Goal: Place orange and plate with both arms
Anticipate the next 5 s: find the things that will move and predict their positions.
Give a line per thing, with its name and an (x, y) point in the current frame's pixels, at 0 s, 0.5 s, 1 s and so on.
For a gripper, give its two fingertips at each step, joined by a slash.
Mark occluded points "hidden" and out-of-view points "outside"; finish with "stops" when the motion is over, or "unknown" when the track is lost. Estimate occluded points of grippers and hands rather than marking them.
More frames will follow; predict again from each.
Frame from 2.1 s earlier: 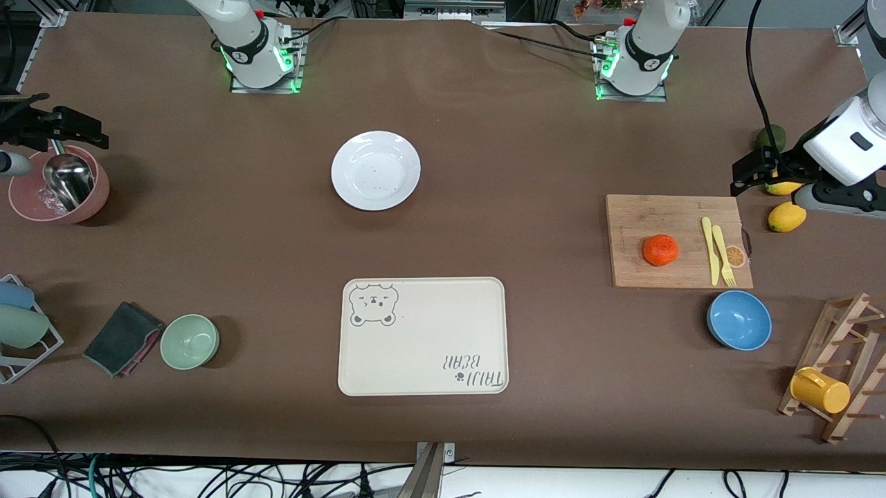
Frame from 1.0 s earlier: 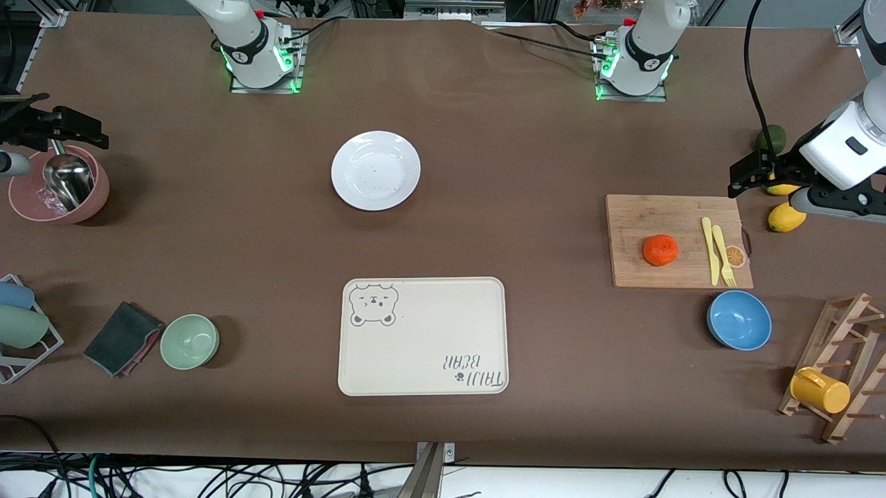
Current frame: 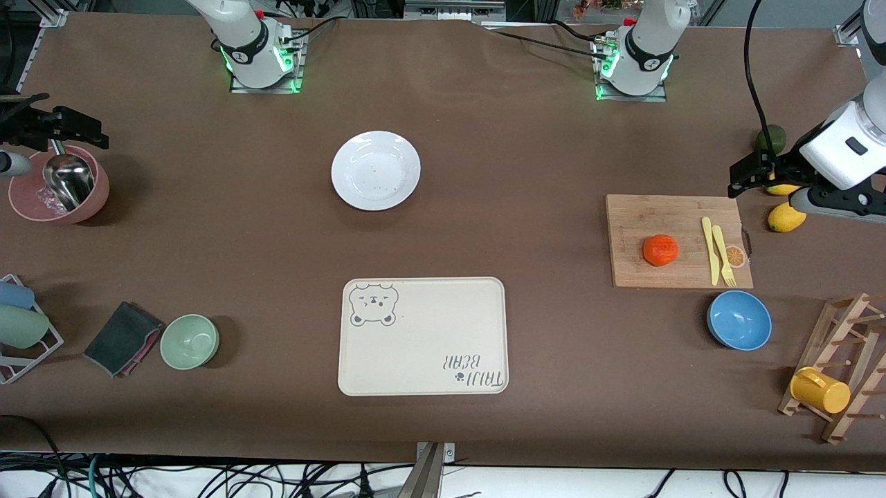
robot's left gripper: (731, 193)/(787, 201) (731, 193)/(787, 201) (731, 193)/(787, 201) (731, 193)/(787, 201) (731, 193)/(786, 201) (731, 193)/(786, 201) (731, 193)/(786, 201) (731, 193)/(786, 201) (731, 193)/(786, 201) (719, 206)/(771, 213) (661, 262)/(701, 267)

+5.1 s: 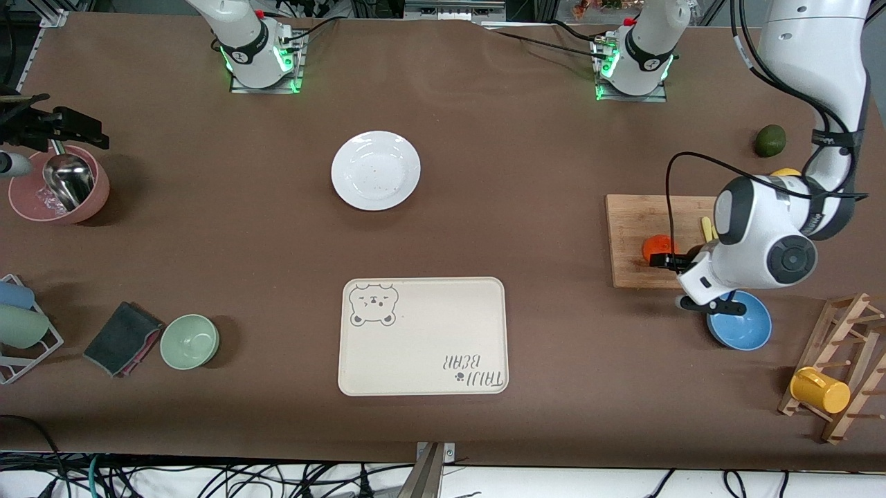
orange: (660, 250) (660, 250) (660, 250) (659, 250) (637, 249) (568, 230) (486, 201) (430, 180) (379, 160) stops
robot's left gripper: (655, 262)/(693, 267) (645, 242)/(682, 246) (642, 243)/(677, 248) (643, 244)/(669, 247) (646, 249)/(674, 252) (558, 231)/(587, 227) (416, 179)/(444, 173) (358, 145)/(383, 140) (359, 156)/(389, 149) (379, 175)/(415, 163) (484, 238)/(524, 226)

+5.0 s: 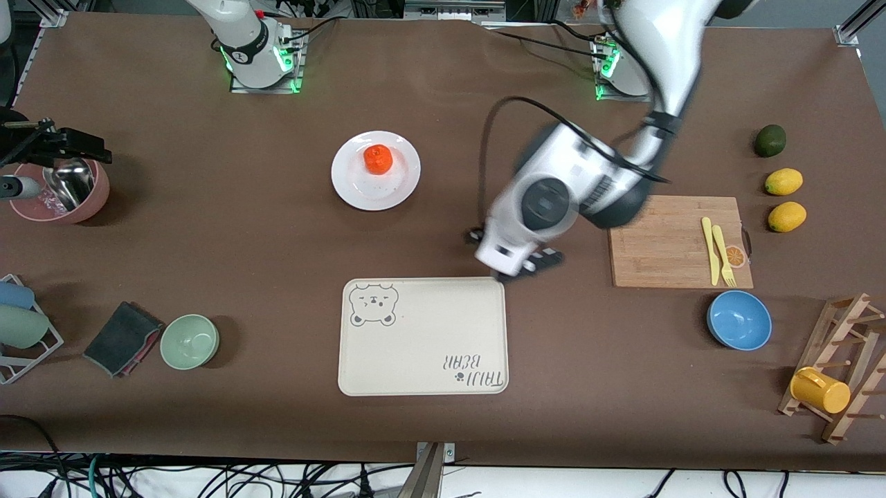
orange: (378, 159) (378, 159) (378, 159) (378, 159) (378, 159) (378, 159) (378, 159) (378, 159) (378, 160) (378, 160) (384, 195)
white plate: (375, 170) (375, 170) (375, 170) (375, 170) (375, 170) (375, 170) (375, 170) (375, 171) (376, 172) (376, 173) (380, 207)
robot's left gripper: (479, 236)/(518, 223) (608, 271)/(649, 264) (682, 274)/(723, 267) (728, 277)/(769, 266) (728, 238)/(776, 229) (725, 193)/(776, 190) (739, 189)/(793, 192) stops
robot's right gripper: (56, 162)/(108, 158) (72, 171)/(121, 163) (151, 211)/(190, 201) (244, 221)/(270, 212) (299, 213)/(321, 202) (322, 208)/(339, 197) (334, 189)/(350, 179) (341, 183)/(349, 179) (343, 178)/(346, 175) (344, 177)/(346, 176) (344, 199)/(345, 199)

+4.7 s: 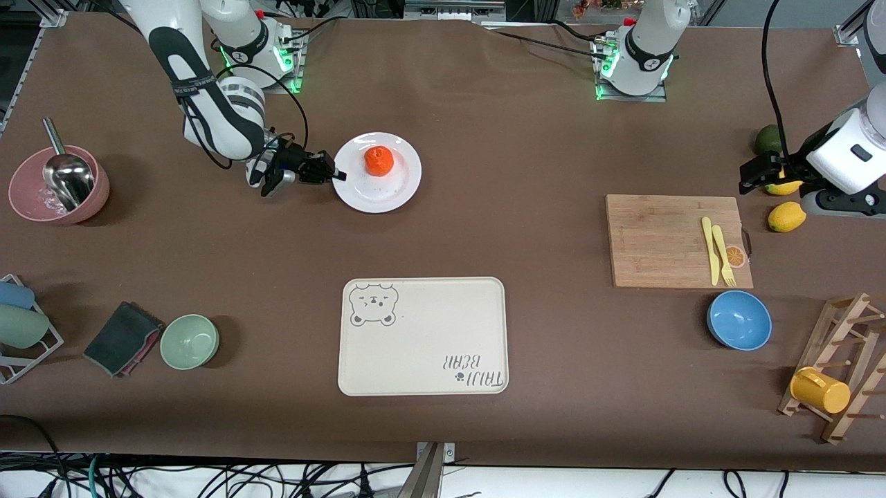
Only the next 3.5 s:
orange: (378, 160) (387, 212) (395, 264) (404, 308) (408, 310) stops
white plate: (377, 173) (381, 223) (385, 274) (390, 318) (396, 324) stops
robot's right gripper: (345, 178)/(346, 177) (345, 212)/(345, 211) (346, 274)/(347, 274) (355, 312)/(356, 313) (357, 317)/(361, 318) (332, 311)/(350, 306) (232, 261)/(258, 247) (137, 193)/(181, 186)

